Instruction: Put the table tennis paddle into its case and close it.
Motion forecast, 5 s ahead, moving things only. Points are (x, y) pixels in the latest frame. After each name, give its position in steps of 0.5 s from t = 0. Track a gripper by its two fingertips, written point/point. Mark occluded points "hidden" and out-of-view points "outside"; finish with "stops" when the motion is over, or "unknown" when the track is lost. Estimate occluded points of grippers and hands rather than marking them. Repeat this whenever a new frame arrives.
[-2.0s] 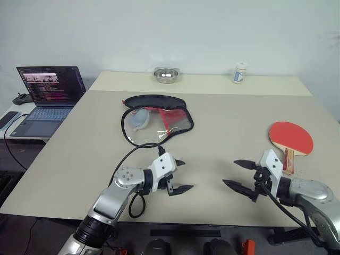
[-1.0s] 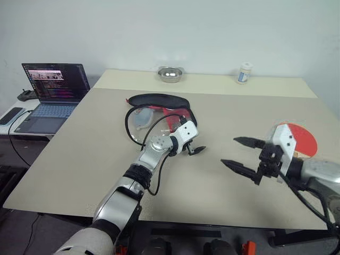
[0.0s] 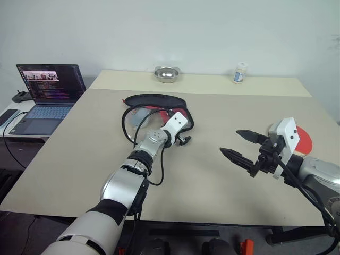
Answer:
red and black paddle case: (157, 119) (154, 119) (167, 120) (184, 127) (186, 133) (183, 134) (183, 134) (183, 134) (183, 134) (193, 134) (202, 134)
blue and white plush keychain: (140, 118) (137, 118) (149, 118) (155, 122) (155, 127) (154, 127) (154, 127) (154, 127) (154, 127) (163, 124) (172, 120)
left gripper: (184, 126)/(191, 137) (174, 131)/(176, 133) (185, 135)/(187, 137) (191, 149)/(193, 152) (181, 157)/(183, 159) (175, 161)/(182, 180) (180, 145)/(187, 164) (177, 134)/(183, 150) (172, 131)/(179, 145) (175, 130)/(182, 144) (179, 129)/(185, 144)
right gripper: (236, 131)/(219, 148) (241, 122)/(223, 138) (246, 121)/(229, 136) (247, 123)/(229, 138) (247, 125)/(229, 140) (242, 126)/(226, 141) (238, 119)/(223, 130) (231, 121)/(219, 128) (224, 127)/(217, 130) (234, 131)/(229, 133) (244, 134)/(240, 137)

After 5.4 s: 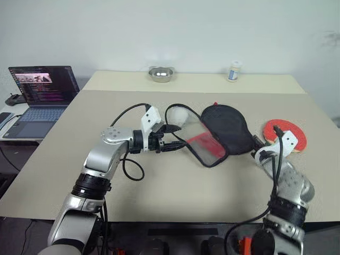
red and black paddle case: (209, 133) (202, 132) (180, 145) (180, 145) (181, 145) (180, 145) (179, 145) (178, 145) (198, 140) (207, 139) (210, 139)
blue and white plush keychain: (178, 116) (175, 115) (162, 123) (162, 123) (164, 123) (164, 123) (163, 123) (162, 123) (176, 119) (182, 117) (185, 117)
left gripper: (182, 129)/(188, 143) (187, 125)/(193, 141) (186, 126)/(191, 141) (184, 126)/(189, 141) (172, 128)/(177, 143) (171, 128)/(176, 143) (171, 130)/(176, 145) (171, 130)/(177, 146) (176, 129)/(181, 145) (181, 129)/(185, 145) (184, 131)/(188, 146)
right gripper: (252, 137)/(250, 139) (241, 138)/(239, 140) (222, 160)/(220, 162) (223, 139)/(209, 142) (215, 133)/(204, 138) (216, 133)/(207, 137) (213, 137)/(208, 139) (209, 138)/(206, 140) (230, 137)/(228, 139) (240, 136)/(238, 138) (278, 125)/(266, 131)

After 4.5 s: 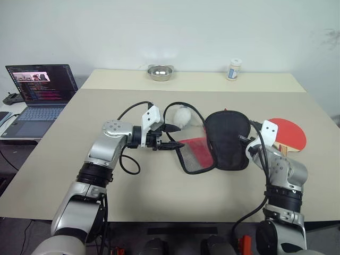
red table tennis paddle: (284, 139) (288, 141) (285, 139) (285, 139) (285, 139) (276, 136) (254, 129) (232, 123) (232, 129) (230, 132) (232, 133)
left gripper: (181, 129)/(185, 145) (184, 131)/(188, 146) (190, 133)/(192, 149) (190, 133)/(192, 149) (190, 133)/(192, 149) (188, 133)/(191, 149) (185, 133)/(188, 148) (182, 133)/(184, 148) (182, 130)/(186, 145) (182, 129)/(186, 144) (164, 134)/(169, 146)
right gripper: (240, 136)/(238, 138) (278, 125)/(266, 131) (282, 143)/(267, 146) (280, 144)/(269, 147) (278, 145)/(270, 147) (271, 144)/(264, 145) (254, 140)/(247, 142) (237, 137)/(231, 139) (237, 143)/(231, 145) (239, 141)/(226, 143) (246, 133)/(230, 140)

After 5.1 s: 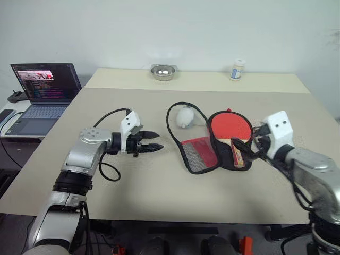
red and black paddle case: (209, 139) (221, 138) (232, 137) (234, 139) (235, 140) (229, 139) (213, 141) (190, 159) (196, 174) (197, 176) (198, 177)
red table tennis paddle: (232, 133) (237, 134) (238, 135) (235, 134) (236, 134) (229, 134) (213, 136) (189, 151) (195, 164) (196, 166) (197, 167)
blue and white plush keychain: (185, 117) (190, 117) (191, 117) (187, 117) (188, 118) (184, 118) (174, 121) (156, 132) (154, 137) stops
left gripper: (160, 135)/(164, 147) (184, 140)/(185, 141) (213, 132)/(213, 135) (211, 131)/(211, 133) (194, 135)/(194, 137) (189, 138)/(189, 140) (176, 151)/(176, 152) (178, 162)/(178, 164) (179, 165)/(179, 167) (180, 165)/(179, 167) (175, 149)/(175, 152)
right gripper: (248, 131)/(231, 139) (265, 136)/(249, 153) (280, 132)/(262, 147) (284, 131)/(264, 139) (262, 140)/(248, 145) (239, 146)/(236, 147) (220, 149)/(218, 151) (201, 165)/(199, 167) (214, 181)/(211, 185) (227, 184)/(215, 196) (207, 152)/(195, 169)

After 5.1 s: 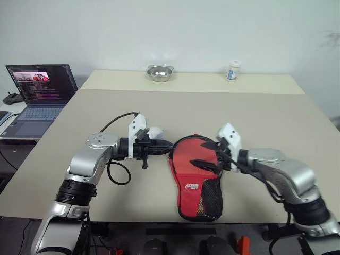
blue and white plush keychain: (154, 137) (153, 137) (156, 138) (163, 133) (174, 122) (205, 122) (235, 124) (230, 138) (230, 140) stops
left gripper: (174, 146)/(174, 148) (152, 128)/(162, 140) (155, 133)/(162, 143) (164, 132)/(167, 135) (176, 121)/(178, 123) (206, 121)/(208, 123) (236, 123)/(238, 126) (237, 132)/(242, 143) (228, 114)/(236, 129) (198, 129)/(204, 146) (205, 156)/(206, 175)
right gripper: (201, 145)/(190, 161) (193, 151)/(183, 168) (193, 147)/(182, 163) (194, 152)/(183, 169) (193, 154)/(183, 171) (193, 158)/(181, 176) (192, 163)/(181, 180) (190, 162)/(180, 179) (194, 161)/(182, 178) (215, 154)/(201, 171) (240, 138)/(225, 152)

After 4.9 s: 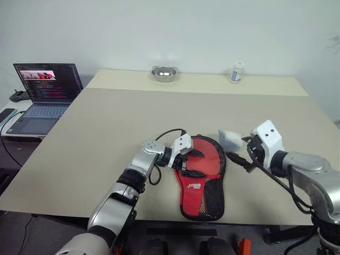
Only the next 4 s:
red and black paddle case: (200, 177) (201, 177) (202, 178) (205, 180) (207, 181) (209, 183) (209, 183) (209, 183) (205, 182)
red table tennis paddle: (200, 167) (201, 167) (202, 168) (204, 170) (207, 172) (209, 174) (209, 174) (208, 174) (204, 172)
blue and white plush keychain: (231, 141) (233, 140) (235, 140) (243, 164) (244, 200) (246, 237) (239, 240) (218, 249) (213, 249)
left gripper: (205, 156)/(206, 175) (206, 153)/(209, 173) (207, 155)/(211, 174) (210, 157)/(214, 176) (212, 158)/(218, 177) (215, 160)/(221, 178) (216, 160)/(221, 178) (213, 157)/(219, 175) (197, 144)/(202, 163)
right gripper: (241, 139)/(225, 153) (233, 137)/(222, 148) (235, 137)/(230, 141) (244, 159)/(240, 165) (249, 195)/(244, 203) (253, 231)/(247, 242) (251, 216)/(243, 232) (249, 165)/(239, 185) (245, 141)/(232, 154)

